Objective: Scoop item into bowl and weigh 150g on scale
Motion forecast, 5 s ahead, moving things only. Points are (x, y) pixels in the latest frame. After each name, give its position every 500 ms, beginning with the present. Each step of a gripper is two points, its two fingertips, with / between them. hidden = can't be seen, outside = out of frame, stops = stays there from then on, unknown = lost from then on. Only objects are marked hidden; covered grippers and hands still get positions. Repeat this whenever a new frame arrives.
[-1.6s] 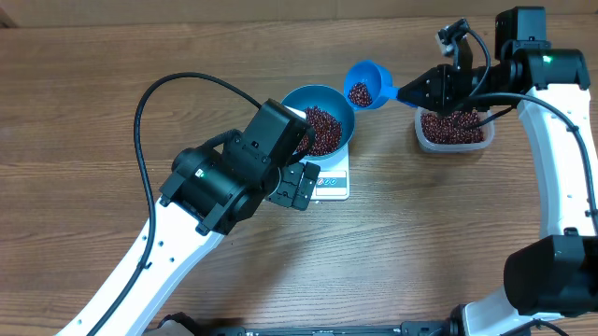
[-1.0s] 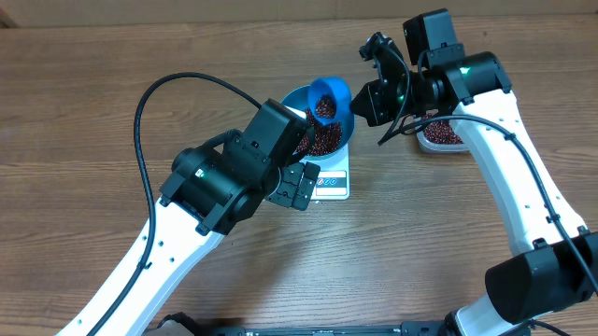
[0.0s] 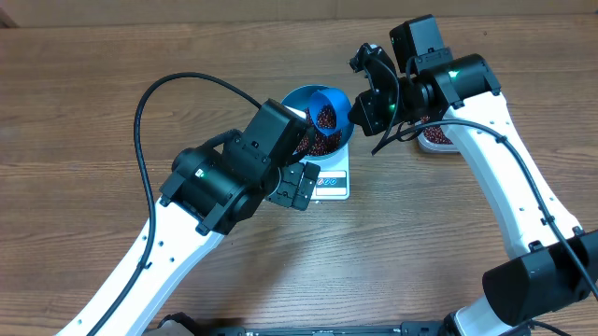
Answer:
blue measuring scoop: (335, 110) (336, 109) (337, 109) (338, 107) (339, 105) (339, 103) (340, 109) (341, 106) (338, 109) (336, 110) (357, 107)
robot's right gripper: (355, 116)/(355, 116) (354, 117)/(354, 117) (354, 117)/(354, 117) (374, 105)/(374, 105) (376, 103)/(376, 103) (362, 108)/(362, 108) (359, 114)/(359, 114) (358, 113)/(358, 113) (356, 118)/(356, 118) (353, 116)/(353, 116) (360, 112)/(360, 112)

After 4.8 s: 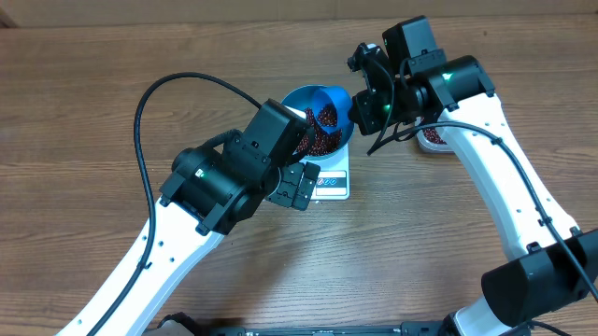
blue measuring scoop: (336, 109) (387, 105) (438, 101) (475, 100) hidden hidden hidden (422, 127) (413, 175) (417, 184) (422, 197)
robot's right gripper: (355, 115)/(355, 115) (363, 110)/(363, 110) (436, 96)/(436, 96) (494, 109)/(494, 109) (491, 109)/(491, 109) (497, 111)/(497, 111) (489, 112)/(489, 112) (437, 138)/(437, 138) (415, 193)/(415, 193) (420, 200)/(420, 200) (425, 194)/(457, 210)

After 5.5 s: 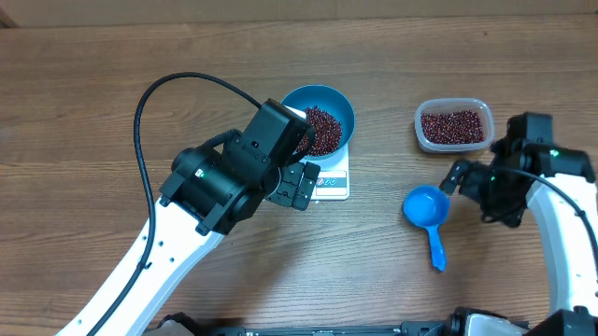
robot's right gripper: (444, 187)/(486, 210) (412, 153)/(461, 160) (358, 172)/(398, 153) (352, 174)/(389, 154) (351, 175)/(389, 154) (358, 159)/(399, 135) (411, 170)/(464, 147) (410, 192)/(462, 173) (409, 196)/(460, 178) stops

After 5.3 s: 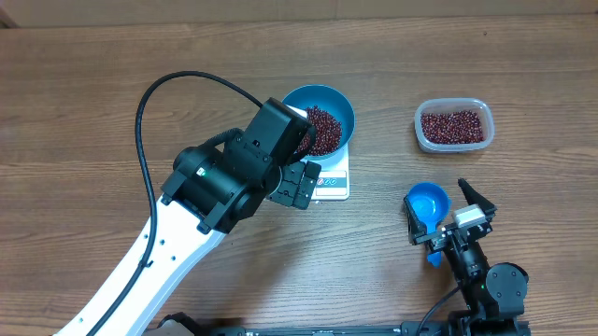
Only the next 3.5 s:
robot's left gripper: (252, 158)/(305, 176) (249, 160)/(303, 178) (144, 170)/(209, 169) (132, 205)/(183, 191) (143, 198)/(192, 188) (156, 199)/(205, 195) stops

